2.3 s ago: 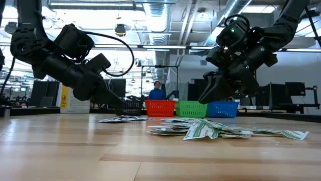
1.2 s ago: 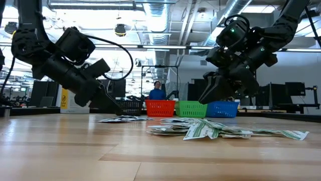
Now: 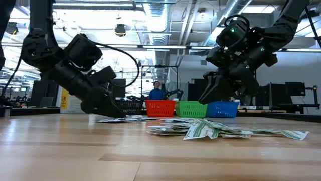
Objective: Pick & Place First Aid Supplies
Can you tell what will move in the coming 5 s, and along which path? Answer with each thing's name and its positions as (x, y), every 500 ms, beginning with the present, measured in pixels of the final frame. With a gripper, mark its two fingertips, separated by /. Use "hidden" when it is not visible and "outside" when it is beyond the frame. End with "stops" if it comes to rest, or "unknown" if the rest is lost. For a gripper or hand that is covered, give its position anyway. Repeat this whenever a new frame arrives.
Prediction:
small white first aid packet: (132, 117) (135, 117) (135, 117) (135, 117) (135, 117) (135, 117) (135, 116) (135, 115) (138, 104) (142, 89) hidden
robot's left gripper: (121, 121)/(121, 124) (122, 123)/(122, 126) (122, 125)/(121, 125) (126, 119)/(126, 119) (129, 115)/(128, 116) (129, 113)/(128, 117) (124, 122)/(123, 124) (121, 125)/(121, 125) (130, 113)/(130, 113) (136, 86)/(136, 86) (126, 82)/(127, 82)

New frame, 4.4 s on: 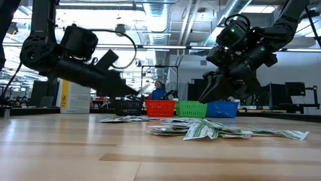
small white first aid packet: (132, 118) (132, 118) (132, 118) (132, 118) (132, 118) (132, 118) (133, 118) (134, 117) (135, 117) (133, 114) (132, 87)
robot's left gripper: (137, 93)/(137, 93) (128, 80)/(128, 80) (128, 93)/(129, 93) (137, 80)/(139, 79) (141, 88)/(142, 88) (136, 96)/(137, 97) (130, 115)/(131, 118) (128, 121)/(129, 123) (128, 122)/(128, 123) (129, 121)/(129, 121) (138, 80)/(138, 80)

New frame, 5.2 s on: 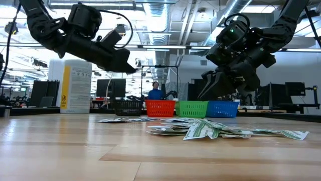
small white first aid packet: (132, 71) (127, 76) hidden hidden hidden hidden hidden hidden hidden hidden hidden
robot's left gripper: (134, 71)/(134, 71) (128, 78)/(129, 78) (131, 83)/(132, 83) (130, 83)/(133, 83) (130, 83)/(133, 83) (140, 80)/(142, 81) (135, 88)/(135, 88) (130, 93)/(128, 92) (126, 102)/(123, 102) (122, 108)/(120, 109) (119, 117)/(118, 119)

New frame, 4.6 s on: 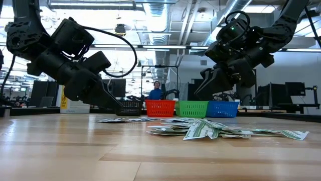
small white first aid packet: (112, 120) (119, 120) (126, 119) (129, 119) (129, 109) (129, 86) (124, 79) (125, 86) hidden hidden hidden
robot's left gripper: (122, 108)/(120, 109) (122, 122)/(121, 124) (126, 128)/(125, 129) (125, 128)/(125, 129) (128, 121)/(127, 121) (137, 79)/(137, 79) (126, 75)/(127, 75) (128, 84)/(129, 84) (130, 90)/(133, 90) (140, 87)/(143, 87) (153, 84)/(153, 83)

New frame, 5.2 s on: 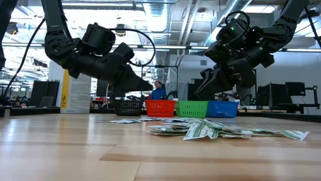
small white first aid packet: (125, 121) (125, 121) (125, 121) (125, 121) (125, 121) (125, 121) (124, 121) (123, 120) (124, 117) (125, 105) (127, 93)
robot's left gripper: (152, 89)/(151, 88) (138, 111)/(135, 110) (138, 112)/(135, 112) (137, 113)/(135, 112) (135, 117)/(130, 117) (130, 123)/(127, 124) (123, 127)/(119, 129) (122, 128)/(120, 128) (130, 118)/(129, 118) (142, 68)/(142, 68) (133, 66)/(134, 66)

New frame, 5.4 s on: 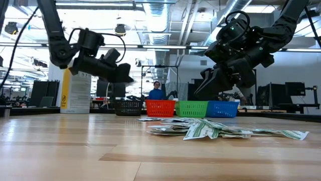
robot's left gripper: (132, 81)/(132, 81) (135, 80)/(136, 80) (133, 81)/(136, 81) (142, 87)/(143, 86) (146, 79)/(143, 77) (158, 64)/(157, 61) (155, 72)/(156, 72) (154, 75)/(155, 74) (152, 81)/(153, 80) (147, 95)/(147, 94) (147, 94)/(147, 95)
robot's right gripper: (196, 95)/(194, 95) (196, 95)/(194, 95) (196, 95)/(194, 95) (196, 95)/(194, 95) (190, 86)/(189, 87) (192, 88)/(191, 90) (184, 80)/(184, 80) (185, 81)/(184, 82) (189, 94)/(188, 95) (180, 101)/(180, 102) (180, 102)/(180, 102)

